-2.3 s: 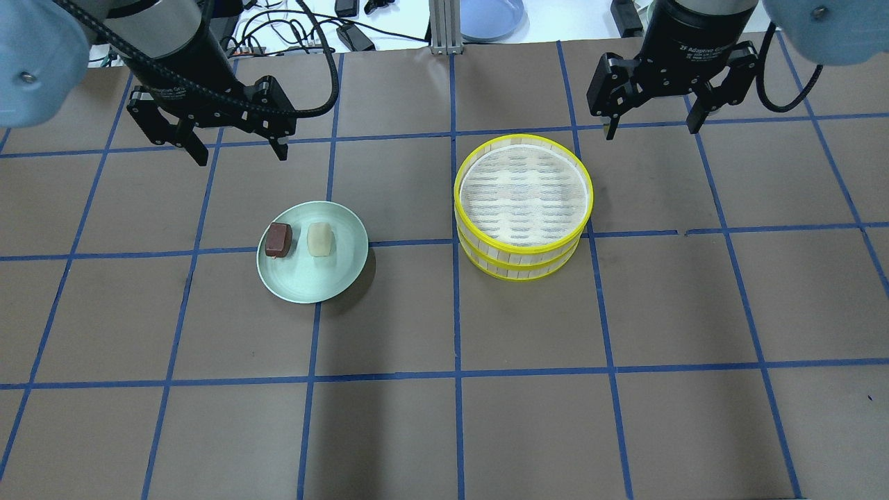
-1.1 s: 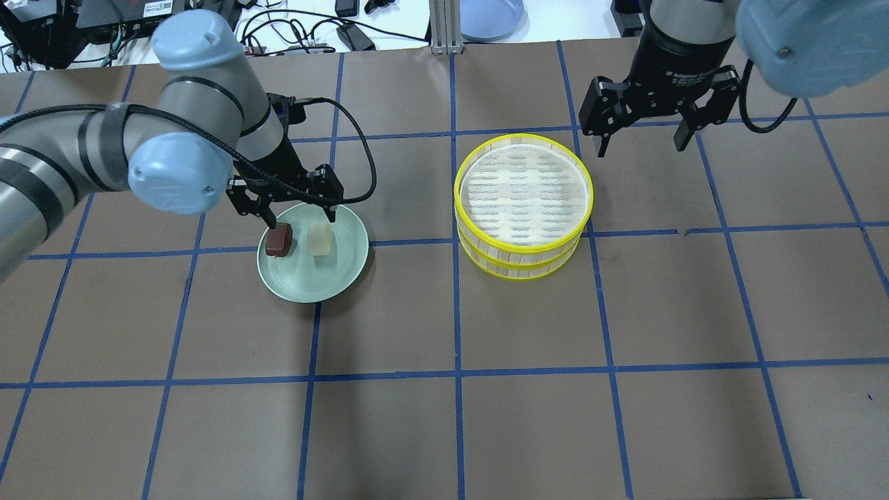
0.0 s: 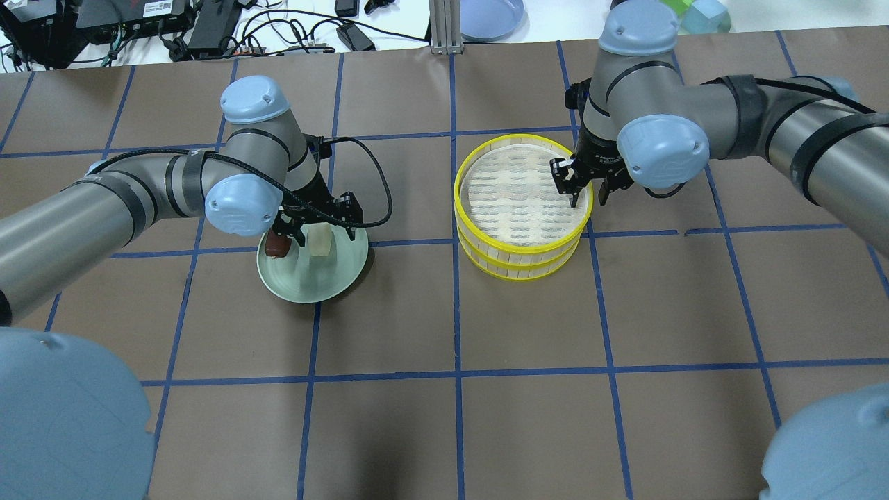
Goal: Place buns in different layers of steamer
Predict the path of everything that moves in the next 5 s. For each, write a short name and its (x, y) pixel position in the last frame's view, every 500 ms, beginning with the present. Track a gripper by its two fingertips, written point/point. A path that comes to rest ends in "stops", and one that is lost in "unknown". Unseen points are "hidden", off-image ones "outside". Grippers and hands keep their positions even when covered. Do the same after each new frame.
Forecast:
white bun: (321, 239) (322, 228) (323, 218) hidden hidden hidden hidden (497, 243) (501, 244) (501, 244) hidden
yellow-rimmed steamer tray: (522, 200) (539, 191) (555, 182) (591, 181) (634, 184) (677, 187) (681, 188) (679, 189) (659, 187) (587, 186) (548, 194)
robot's left gripper: (304, 246)/(350, 239) (320, 243)/(336, 242) (322, 228)/(326, 228) (343, 199)/(347, 199) (430, 199)/(434, 198) (494, 223)/(498, 222) (493, 236)/(515, 225) (480, 237)/(526, 214) (446, 215)/(494, 195) (346, 195)/(396, 190) (275, 213)/(324, 212)
robot's right gripper: (570, 201)/(604, 199) (587, 199)/(592, 198) (612, 179)/(618, 178) (695, 168)/(701, 168) (746, 177)/(751, 177) (747, 180)/(753, 179) (747, 181)/(753, 181) (747, 181)/(752, 181) (736, 179)/(742, 179) (655, 180)/(660, 180) (588, 193)/(594, 193)

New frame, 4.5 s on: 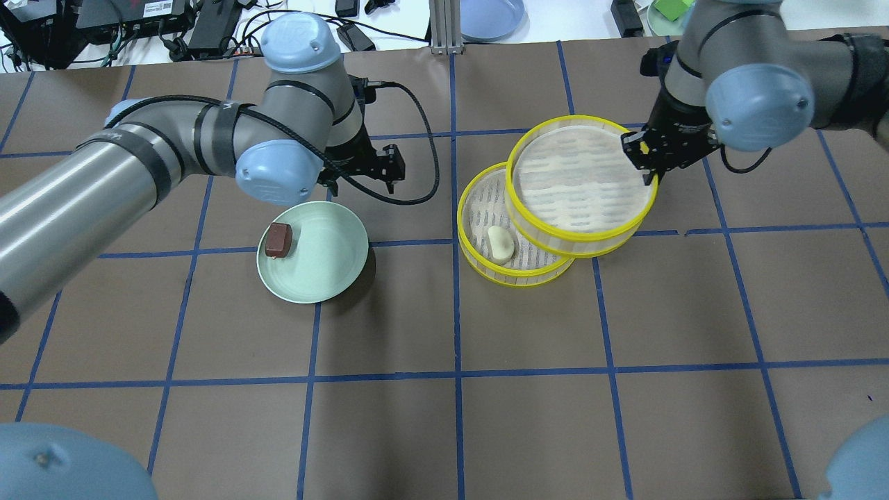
brown bun: (278, 240) (278, 240) (278, 240) (277, 240) (278, 240) (279, 240) (281, 239) (333, 217) (398, 189) (447, 181) (478, 193)
yellow-rimmed steamer tray: (581, 186) (546, 194) (523, 200) stops
robot's left gripper: (340, 195)/(390, 191) (274, 215)/(323, 214) (273, 234)/(320, 234) (271, 240)/(317, 240) (259, 239)/(307, 241) (256, 239)/(302, 241) (275, 240)/(289, 241) (292, 215)/(298, 215) (366, 172)/(371, 172) (473, 174)/(477, 172) (513, 186)/(517, 183)
robot's right gripper: (649, 181)/(654, 181) (587, 193)/(592, 193) (588, 196)/(593, 196) (589, 201)/(594, 201) (585, 206)/(597, 206) (571, 169)/(626, 168) (588, 113)/(660, 113) (601, 149)/(679, 147) (604, 164)/(682, 162) (607, 164)/(686, 162) (614, 166)/(694, 162)

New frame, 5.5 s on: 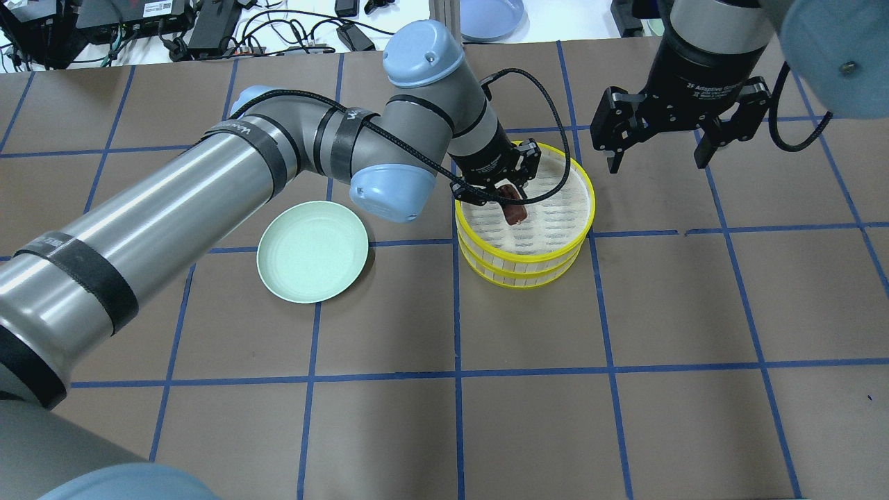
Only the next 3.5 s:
brown bun: (511, 206) (494, 214) stops
robot's left gripper: (508, 202)/(517, 197) (492, 206)/(524, 189) (481, 193)/(516, 176) (407, 161)/(452, 153) (289, 152)/(345, 151) (218, 151)/(281, 152) (204, 155)/(268, 156) (204, 159)/(269, 160)
robot's right gripper: (614, 167)/(693, 163) (613, 162)/(692, 159) (611, 155)/(688, 151) (590, 149)/(658, 146) (581, 149)/(645, 146) (586, 136)/(658, 134) (587, 144)/(663, 141) (587, 148)/(662, 144)

